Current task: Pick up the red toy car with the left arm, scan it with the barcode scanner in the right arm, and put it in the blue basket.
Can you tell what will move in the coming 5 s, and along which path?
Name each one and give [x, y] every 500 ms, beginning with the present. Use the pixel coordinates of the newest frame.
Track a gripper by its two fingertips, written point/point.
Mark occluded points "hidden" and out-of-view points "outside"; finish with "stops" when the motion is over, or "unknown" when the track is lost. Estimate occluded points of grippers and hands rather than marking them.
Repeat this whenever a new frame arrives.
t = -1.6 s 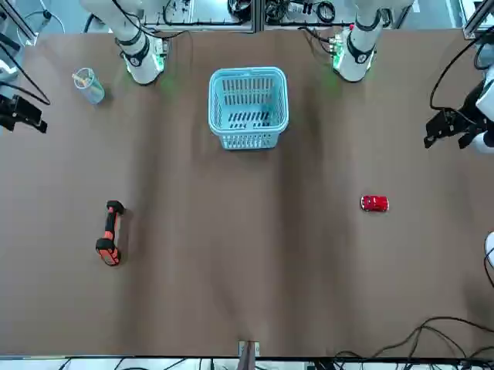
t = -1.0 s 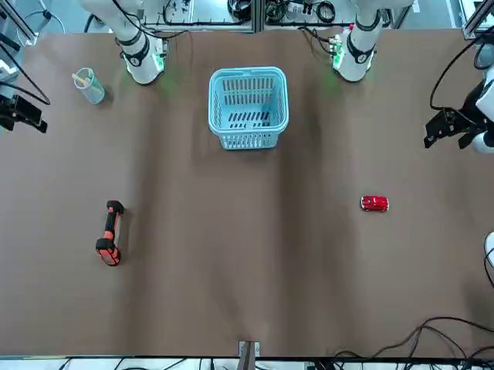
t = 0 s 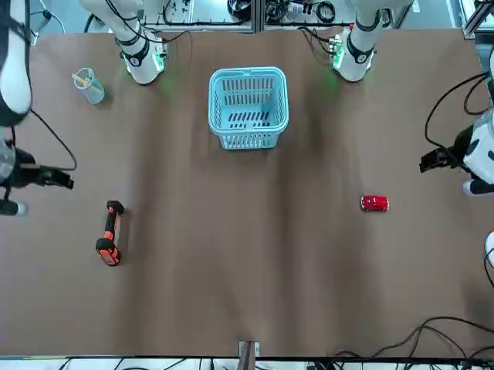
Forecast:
red toy car: [374, 203] [374, 203] [374, 203] [374, 203] [374, 203] [374, 203] [375, 203] [374, 202] [364, 201] [336, 192] [300, 178]
black and orange barcode scanner: [110, 234] [110, 234] [110, 234] [110, 234] [110, 234] [111, 235] [112, 235] [113, 234] [120, 230] [135, 207] [153, 172]
left gripper: [72, 189]/[73, 181] [86, 205]/[87, 197] [100, 221]/[101, 214] [113, 237]/[115, 230] [116, 239]/[117, 231] [117, 239]/[118, 232] [117, 238]/[118, 232] [118, 236]/[119, 231] [124, 234]/[125, 228] [137, 214]/[137, 208] [154, 182]/[153, 176]
right gripper: [421, 173]/[421, 161] [412, 186]/[412, 168] [403, 198]/[404, 176] [394, 211]/[396, 183] [389, 210]/[389, 183] [384, 211]/[384, 185] [381, 212]/[381, 190] [381, 210]/[381, 195] [371, 210]/[372, 193] [344, 203]/[345, 185] [308, 190]/[310, 171]

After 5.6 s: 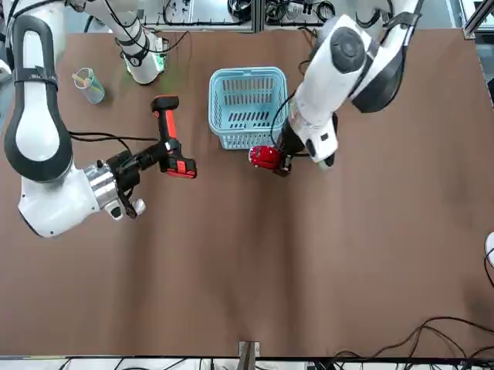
red toy car: [266, 157] [251, 158] [249, 159] [249, 160] [249, 160] [248, 155] [245, 133] [242, 110] [244, 96] [245, 97] [245, 102]
black and orange barcode scanner: [172, 140] [197, 130] [202, 127] [200, 126] [199, 125] [192, 129] [152, 148] [111, 168] [78, 177] [64, 182] [69, 192]
left gripper: [174, 150]/[171, 143] [199, 140]/[196, 133] [203, 138]/[200, 131] [202, 137]/[199, 130] [201, 136]/[198, 129] [194, 138]/[191, 132] [156, 156]/[153, 150] [117, 174]/[116, 167] [85, 182]/[85, 175] [71, 183]/[72, 175] [75, 194]/[76, 187]
right gripper: [274, 170]/[276, 150] [260, 171]/[261, 151] [257, 172]/[259, 152] [257, 173]/[259, 153] [257, 173]/[259, 153] [256, 168]/[258, 148] [252, 145]/[253, 126] [249, 121]/[249, 104] [249, 107]/[249, 90] [250, 107]/[249, 92] [250, 111]/[249, 97]

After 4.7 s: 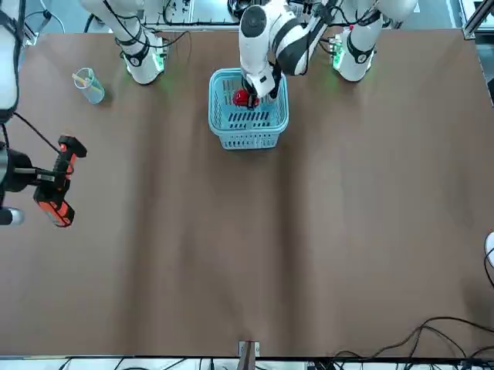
red toy car: [245, 99] [245, 104] [244, 116] [244, 119] [244, 120] stops
black and orange barcode scanner: [60, 183] [74, 198] [92, 219] [105, 230] [110, 235] stops
left gripper: [66, 183]/[68, 175] [80, 201]/[81, 194] [97, 224]/[98, 217] [109, 233]/[110, 227] [116, 238]/[116, 232] [116, 240]/[116, 232] [113, 241]/[114, 232] [111, 242]/[111, 231] [80, 214]/[81, 204] [47, 176]/[48, 167] [33, 126]/[36, 117]
right gripper: [250, 109]/[249, 93] [249, 113]/[249, 99] [249, 126]/[248, 111] [249, 128]/[248, 114] [248, 129]/[245, 114] [261, 134]/[256, 120] [283, 141]/[278, 132] [306, 147]/[300, 143] [341, 156]/[335, 152] [376, 160]/[369, 154] [397, 144]/[393, 136]

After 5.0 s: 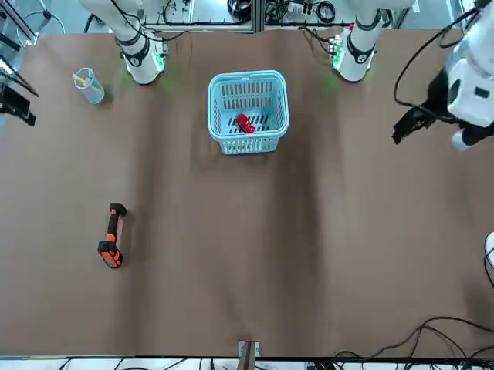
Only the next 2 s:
left gripper: [33, 126]/[36, 117] [42, 103]/[45, 93] [42, 98]/[44, 89] stops
right gripper: [397, 144]/[393, 136] [410, 131]/[408, 122] [406, 137]/[404, 128] [404, 143]/[401, 133] [407, 142]/[405, 132]

